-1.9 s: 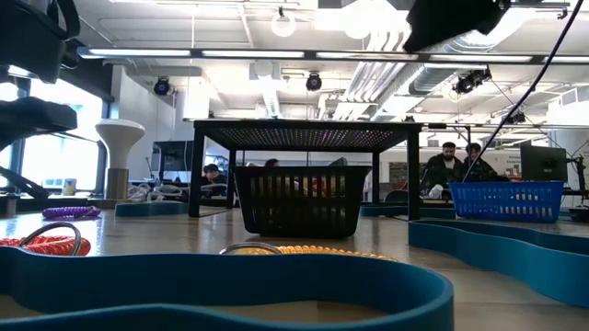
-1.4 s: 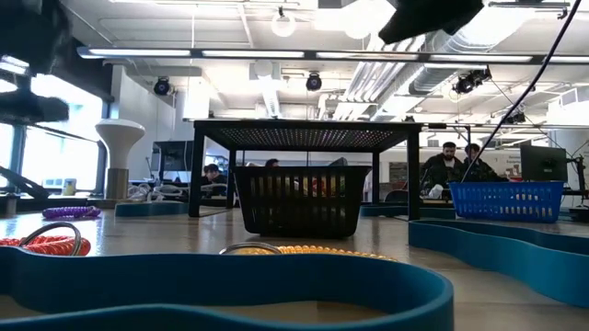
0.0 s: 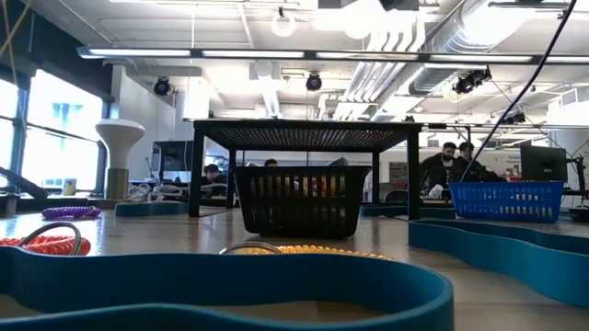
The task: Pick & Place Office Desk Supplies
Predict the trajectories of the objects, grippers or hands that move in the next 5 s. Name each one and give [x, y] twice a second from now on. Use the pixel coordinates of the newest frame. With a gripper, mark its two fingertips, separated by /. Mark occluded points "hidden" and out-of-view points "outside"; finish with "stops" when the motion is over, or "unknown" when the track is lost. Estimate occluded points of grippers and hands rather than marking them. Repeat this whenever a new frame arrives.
red coil keychain: hidden hidden hidden hidden hidden [442, 13] [443, 68] [459, 98] [492, 154] [508, 186] hidden
robot's right gripper: outside outside outside outside outside [416, 7]/[415, 8] [447, 85]/[448, 85] [473, 111]/[475, 111] [511, 163]/[512, 162] [508, 176]/[518, 168] [488, 151]/[495, 143]

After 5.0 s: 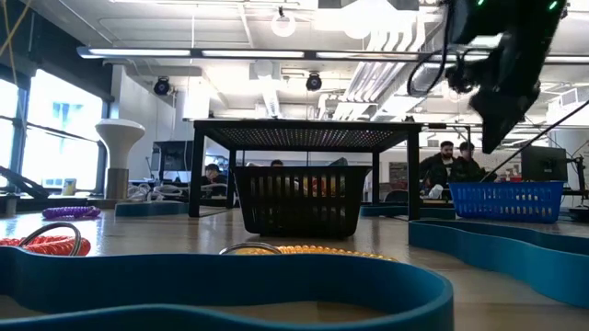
robot's right gripper: [488, 151]/[495, 143] outside outside outside outside outside outside outside outside outside outside

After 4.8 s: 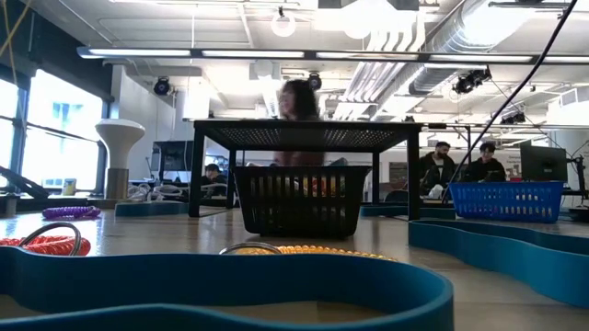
yellow coil keychain: hidden hidden hidden hidden hidden hidden [527, 89] [492, 123] [494, 154] hidden hidden
robot's right gripper: outside outside outside outside outside [576, 90]/[574, 89] [497, 75]/[497, 74] [487, 115]/[487, 115] [496, 153]/[498, 151] [498, 163]/[509, 157] [463, 120]/[470, 122]

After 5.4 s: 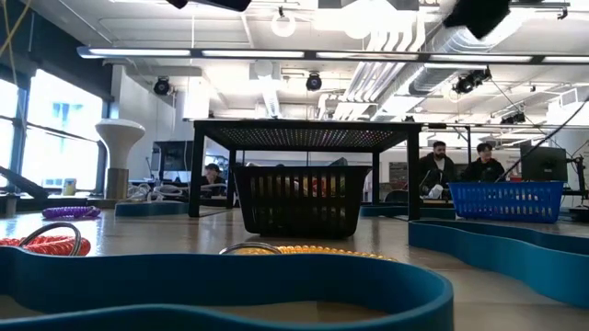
teal rubber band: [515, 255] [515, 255] [515, 255] [513, 252] [510, 250] [509, 251] [510, 251] [510, 251] [513, 212] [517, 163] [520, 133]
robot's right gripper: [453, 16]/[444, 28] [454, 101]/[439, 104] [458, 212]/[442, 206] [465, 213]/[447, 210] [447, 251]/[433, 244] [451, 205]/[437, 202] [432, 202]/[424, 199] [443, 212]/[424, 205] [440, 234]/[425, 226] [416, 186]/[416, 186] outside

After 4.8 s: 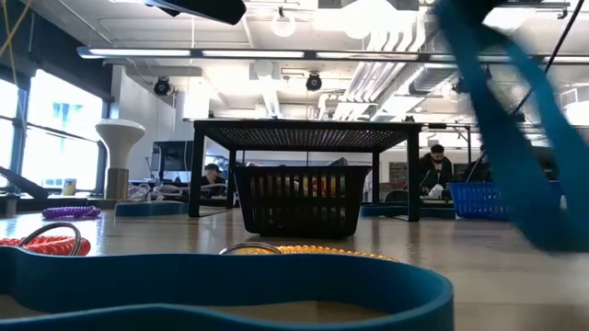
robot's right gripper: [448, 20]/[448, 20] outside outside outside outside outside outside outside outside outside outside

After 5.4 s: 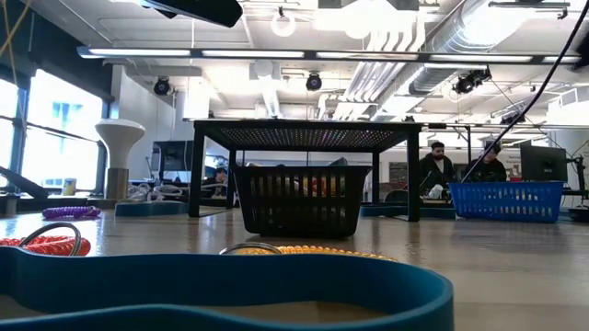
robot's left gripper: outside [241, 5]/outside [240, 4]/outside [240, 4]/outside [184, 2]/outside [34, 86]/outside [62, 80]/outside [104, 154]/[42, 156] [98, 165]/[28, 170] [100, 190]/[28, 196] [90, 235]/[16, 244]
robot's right gripper: [577, 50]/[573, 67] outside [465, 37]/[468, 48] [452, 36]/[453, 48] [449, 27]/[449, 41] [423, 29]/[417, 41] [413, 5]/[396, 29] [414, 5]/[397, 29] [415, 7]/[398, 31] [415, 4]/[398, 29] outside/[401, 24]

